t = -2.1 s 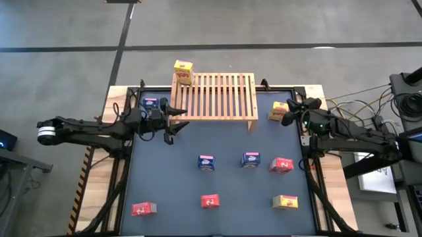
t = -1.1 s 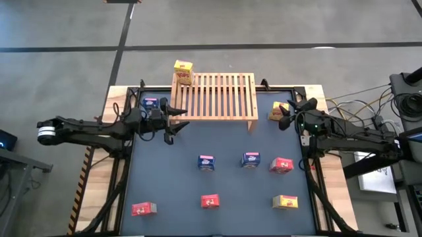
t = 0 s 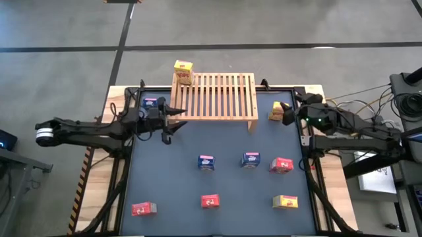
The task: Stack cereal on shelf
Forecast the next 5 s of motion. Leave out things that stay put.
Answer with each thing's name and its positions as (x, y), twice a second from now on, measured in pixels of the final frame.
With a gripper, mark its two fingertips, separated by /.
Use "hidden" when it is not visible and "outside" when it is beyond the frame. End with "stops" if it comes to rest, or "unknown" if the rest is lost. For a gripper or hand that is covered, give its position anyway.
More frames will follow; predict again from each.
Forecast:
yellow cereal box: (278, 111) (278, 111) (278, 111) (278, 111) (278, 111) (278, 111) (278, 111) (278, 110) (277, 110) (278, 101) (272, 94)
robot's left gripper: (186, 112)/(187, 121) (165, 111)/(166, 121) (159, 112)/(161, 121) (160, 112)/(162, 122) (162, 113)/(164, 122) stops
robot's right gripper: (276, 105)/(289, 98) (274, 108)/(285, 100) (273, 110)/(282, 97) (273, 109)/(280, 97) (279, 109)/(285, 97) (275, 108)/(282, 97) (276, 109)/(283, 98) (277, 108)/(282, 100) (278, 106)/(281, 101) (281, 98)/(284, 94) (283, 81)/(286, 76)

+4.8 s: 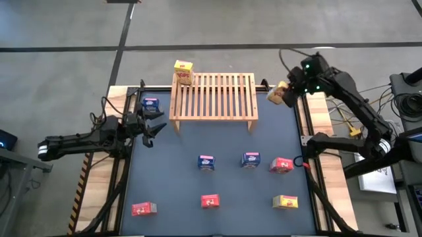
yellow cereal box: (278, 93) (263, 94) (247, 94) (234, 95) (233, 96) (233, 97) (233, 97) (233, 97) (233, 97) (233, 95) (230, 93)
robot's left gripper: (165, 114)/(167, 123) (166, 114)/(168, 123) (167, 113)/(169, 122) (172, 115)/(173, 124) (174, 115)/(176, 124) stops
robot's right gripper: (283, 88)/(286, 84) (274, 81)/(277, 76) (248, 89)/(249, 84) (239, 92)/(240, 87) (232, 96)/(233, 88) (238, 93)/(239, 83) (250, 98)/(253, 88) (243, 104)/(247, 93) (235, 106)/(239, 94) (233, 102)/(236, 96) (230, 100)/(231, 94)

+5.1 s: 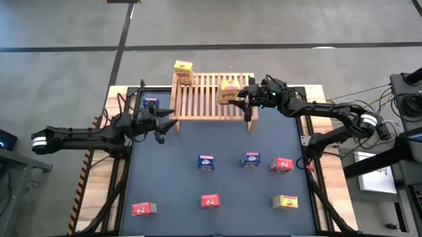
yellow cereal box: (229, 92) (206, 92) (187, 90) stops
robot's left gripper: (176, 111)/(178, 119) (176, 100)/(180, 108) (173, 106)/(175, 115) (170, 107)/(173, 116) (170, 107)/(173, 116) (170, 107)/(173, 116) (171, 108)/(173, 117) (171, 108)/(173, 116) (173, 108)/(175, 116) (174, 112)/(176, 120) (176, 113)/(178, 121)
robot's right gripper: (228, 100)/(229, 94) (207, 99)/(208, 94) (192, 97)/(193, 92) (190, 95)/(191, 90) (190, 97)/(191, 90) (192, 100)/(194, 90) (207, 108)/(208, 98) (244, 135)/(242, 124) (265, 164)/(260, 152) (263, 183)/(259, 170) (272, 200)/(270, 186)

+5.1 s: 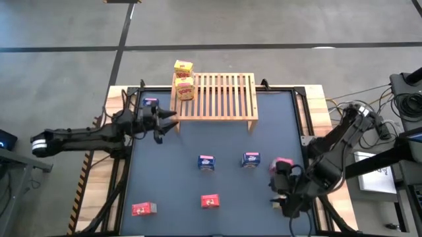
yellow cereal box: (285, 202) (285, 202) (285, 202) (284, 200) (282, 199) (271, 194) (258, 180) (248, 164) (244, 161) stops
robot's left gripper: (177, 114)/(179, 122) (182, 120)/(182, 128) (185, 125)/(185, 134) (187, 126)/(186, 135) (188, 128)/(187, 137) (190, 132)/(188, 141) (200, 139)/(197, 149) (222, 150)/(219, 163) (234, 151)/(232, 164) (234, 152)/(233, 165) (234, 157)/(232, 169)
robot's right gripper: (272, 203)/(270, 189) (286, 208)/(286, 195) (285, 211)/(285, 199) (287, 207)/(288, 197) (287, 204)/(287, 197) (279, 202)/(279, 194) (263, 185)/(263, 177) (253, 167)/(254, 160) (249, 166)/(250, 158) (247, 167)/(248, 160) (246, 168)/(247, 160)

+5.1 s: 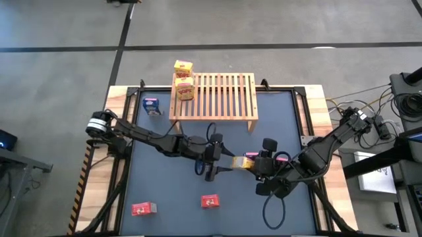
yellow cereal box: (243, 163) (243, 164) (242, 166) (241, 161) (239, 153) (219, 135) (200, 116) (188, 104) (186, 101) (182, 101) (181, 102)
robot's left gripper: (235, 157)/(233, 170) (235, 157)/(233, 168) (235, 159)/(234, 167) (234, 159)/(233, 167) (228, 148)/(227, 156) (197, 126)/(197, 134) (187, 114)/(188, 122) (184, 103)/(185, 110) (181, 101)/(182, 108) (180, 105)/(180, 112) (175, 104)/(175, 110)
robot's right gripper: (246, 168)/(247, 160) (245, 168)/(246, 160) (242, 172)/(243, 164) (244, 177)/(244, 163) (260, 178)/(259, 163) (264, 174)/(265, 159) (277, 165)/(274, 150) (283, 143)/(283, 129) (279, 140)/(279, 127) (276, 137)/(277, 124) (276, 136)/(277, 123)

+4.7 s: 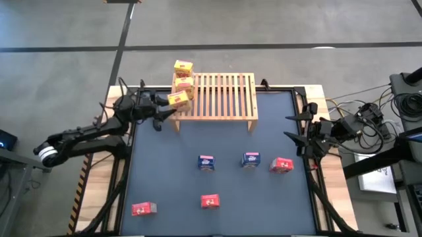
robot's left gripper: (176, 102)/(176, 109) (177, 105)/(177, 111) (182, 105)/(181, 111) (182, 104)/(181, 109) (181, 102)/(180, 110) (175, 100)/(175, 108) (168, 96)/(169, 105) (159, 94)/(164, 100) (149, 90)/(155, 97) (146, 95)/(149, 104) (148, 98)/(150, 106)

